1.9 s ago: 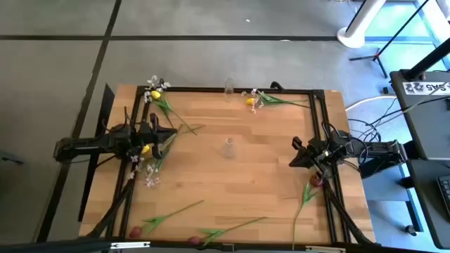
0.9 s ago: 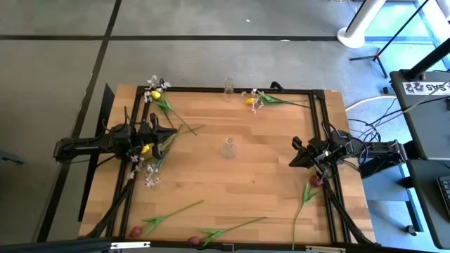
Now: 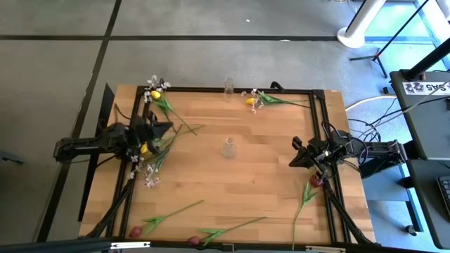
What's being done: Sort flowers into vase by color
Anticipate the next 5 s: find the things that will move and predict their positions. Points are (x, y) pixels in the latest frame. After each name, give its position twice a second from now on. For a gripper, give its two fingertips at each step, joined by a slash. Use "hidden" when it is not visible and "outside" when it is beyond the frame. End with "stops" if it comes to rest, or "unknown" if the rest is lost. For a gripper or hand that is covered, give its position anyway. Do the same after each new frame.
yellow tulip: (169, 110) (169, 110) (169, 110) (169, 110) (169, 110) (171, 107) (196, 75) (211, 55) (224, 52) stops
robot's left gripper: (172, 123)/(172, 123) (169, 109)/(169, 109) (183, 118)/(185, 118) (170, 111)/(176, 107) (172, 111)/(177, 107) (174, 105)/(174, 105) (202, 66)/(202, 66) (216, 49)/(216, 49) (230, 51)/(231, 52) (228, 49)/(229, 49) (232, 53)/(232, 54)

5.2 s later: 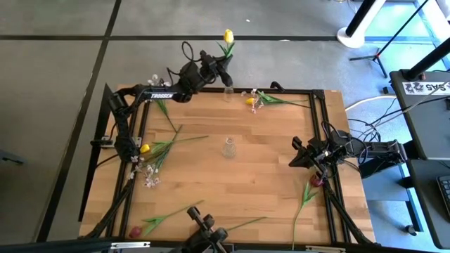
yellow tulip: (228, 52) (225, 72) (223, 72) stops
yellow tulip: (272, 102) (272, 102) (272, 102) (272, 102) (272, 102) (272, 102) (272, 102) (272, 101) (271, 104) (266, 134) (266, 136)
white blossom sprig: (268, 100) (268, 100) (268, 100) (268, 100) (268, 100) (268, 100) (268, 100) (268, 100) (267, 104) (263, 136) (264, 138)
robot's left gripper: (232, 55)/(232, 56) (231, 69)/(234, 72) (219, 72)/(224, 79) (210, 75)/(215, 82) (207, 101)/(213, 109) (215, 143)/(218, 152) (215, 158)/(217, 167) (213, 155)/(215, 164) (205, 141)/(209, 150) (207, 152)/(210, 162) (206, 150)/(209, 160)
robot's right gripper: (290, 166)/(289, 165) (290, 166)/(289, 165) (289, 165)/(289, 164) (290, 143)/(289, 143) (274, 114)/(278, 108) (265, 99)/(269, 93) (267, 100)/(271, 95) (269, 100)/(269, 99) (267, 103)/(267, 103) (260, 134)/(261, 131) (262, 137)/(263, 134)

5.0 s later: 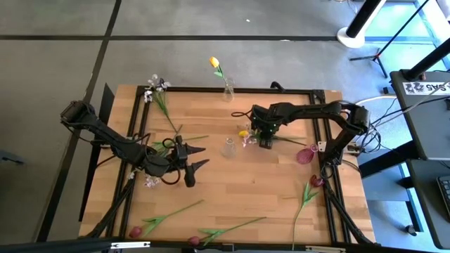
yellow tulip: (266, 136) (267, 133) (267, 131) (268, 134) (267, 135) (267, 136) (266, 136) (255, 109) (244, 81) (234, 62) (231, 76)
white blossom sprig: (264, 138) (265, 133) (266, 129) (265, 123) stops
robot's left gripper: (206, 150)/(209, 160) (201, 144)/(205, 154) (205, 134)/(209, 144) (203, 136)/(207, 146) (200, 143)/(204, 153) (200, 146)/(204, 156) (203, 119)/(208, 127) (188, 89)/(192, 96) (189, 105)/(193, 112) (181, 118)/(185, 123) (171, 135)/(178, 139)
robot's right gripper: (262, 137)/(263, 134) (262, 129)/(262, 129) (268, 135)/(268, 135) (268, 132)/(269, 127) (282, 132)/(283, 126) (277, 136)/(277, 130) (274, 135)/(274, 135) (241, 78)/(241, 78) (233, 60)/(233, 60) (230, 66)/(230, 66) (233, 74)/(237, 66)

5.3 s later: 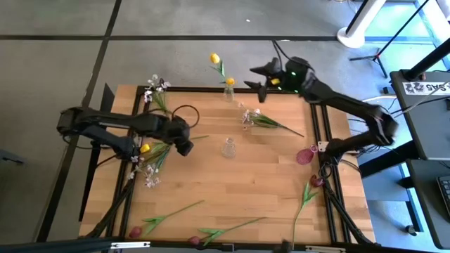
yellow tulip: (167, 144) (167, 144) (166, 143) (182, 133) (199, 122) (210, 122) (219, 130) (228, 138) (236, 126) (253, 98) (260, 67)
robot's left gripper: (179, 138)/(185, 142) (179, 143)/(183, 148) (162, 139)/(165, 144) (158, 142)/(159, 143) (180, 112)/(180, 112) (215, 121)/(215, 121) (222, 128)/(222, 128) (226, 131)/(226, 132) (217, 124)/(218, 131) (178, 129)/(183, 135) (183, 140)/(186, 142)
robot's right gripper: (245, 82)/(250, 71) (267, 106)/(271, 93) (267, 115)/(271, 101) (259, 112)/(264, 100) (267, 109)/(270, 97) (252, 127)/(252, 124) (228, 138)/(229, 137) (223, 138)/(223, 138) (228, 133)/(228, 133) (248, 104)/(248, 103) (261, 59)/(261, 59)

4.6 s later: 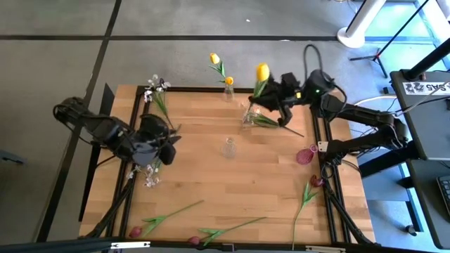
yellow tulip: (257, 90) (261, 62) (253, 51) (245, 50) (242, 63) (239, 75) stops
white blossom sprig: (264, 121) (264, 121) (264, 121) (264, 121) (264, 121) (264, 121) (264, 121) (264, 121) (263, 120) (269, 111) (272, 104)
robot's left gripper: (176, 133)/(180, 138) (183, 140)/(187, 141) (190, 125)/(193, 127) (186, 117)/(189, 119) (177, 116)/(180, 118) (167, 115)/(172, 118) (162, 114)/(168, 117) (167, 119)/(172, 123) (183, 118)/(185, 122) (183, 125)/(185, 129) (184, 124)/(186, 128)
robot's right gripper: (251, 95)/(251, 95) (258, 59)/(258, 59) (245, 57)/(245, 56) (238, 53)/(238, 52) (233, 68)/(234, 66) (239, 82)/(243, 73) (268, 112)/(272, 103) (263, 123)/(266, 114) (264, 122)/(264, 121) (269, 120)/(269, 120) (249, 112)/(249, 112)

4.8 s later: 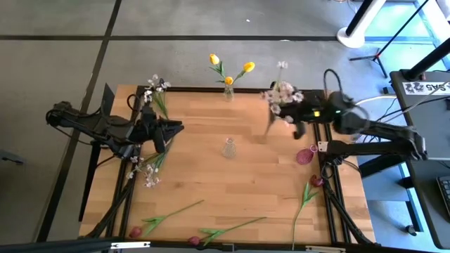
white blossom sprig: (279, 100) (261, 110) (243, 120) (231, 129) (229, 132) (227, 130) stops
robot's left gripper: (182, 123)/(184, 127) (184, 125)/(186, 130) (184, 125)/(186, 130) (180, 124)/(183, 128) (172, 118)/(177, 121) (160, 107)/(167, 106) (153, 109)/(159, 106) (153, 112)/(158, 109) (158, 112)/(159, 111) (164, 113)/(165, 113) (161, 108)/(167, 105)
robot's right gripper: (268, 108)/(268, 108) (233, 112)/(233, 112) (228, 119)/(228, 118) (230, 129)/(229, 119) (245, 135)/(244, 121) (266, 124)/(265, 110) (275, 126)/(274, 113) stops

